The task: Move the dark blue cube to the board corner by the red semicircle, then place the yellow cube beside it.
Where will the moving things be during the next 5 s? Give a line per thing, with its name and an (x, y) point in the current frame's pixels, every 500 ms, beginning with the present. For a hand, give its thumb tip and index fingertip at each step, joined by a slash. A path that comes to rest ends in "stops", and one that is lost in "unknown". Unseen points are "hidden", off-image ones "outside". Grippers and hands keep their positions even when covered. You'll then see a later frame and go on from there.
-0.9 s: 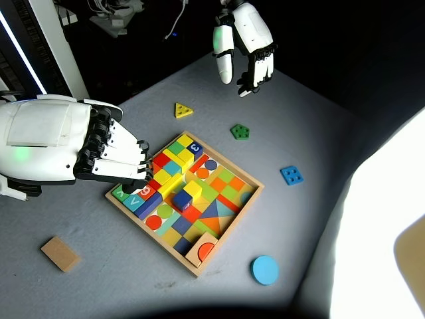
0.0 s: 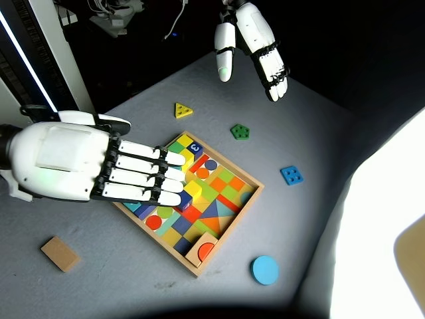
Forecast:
dark blue cube: (183, 201) (183, 201) hidden (183, 201) (183, 202) (181, 220) (183, 239) (183, 245) stops
left white robot hand: (129, 126)/(184, 159) (151, 144)/(189, 189) (165, 150)/(194, 199) (166, 153)/(194, 198) (164, 157)/(191, 202) (163, 176)/(187, 223) (166, 192)/(188, 241) (172, 194)/(192, 246) (176, 173)/(202, 222) (178, 147)/(208, 188) (176, 141)/(209, 180)
right white robot hand: (224, 80)/(274, 100) (222, 81)/(271, 101) (220, 81)/(269, 102) (216, 82)/(267, 103) (214, 82)/(266, 103) stops

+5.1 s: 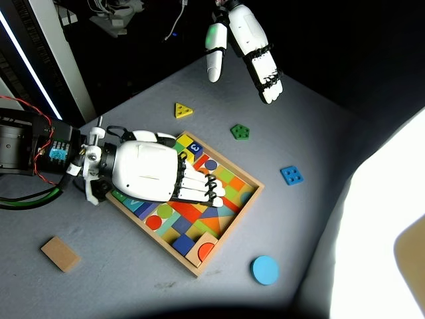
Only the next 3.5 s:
left white robot hand: (176, 140)/(209, 179) (176, 151)/(207, 191) (177, 165)/(206, 206) (178, 179)/(205, 219) (177, 182)/(204, 221) (176, 185)/(202, 224) (177, 191)/(203, 236) (175, 181)/(205, 234)

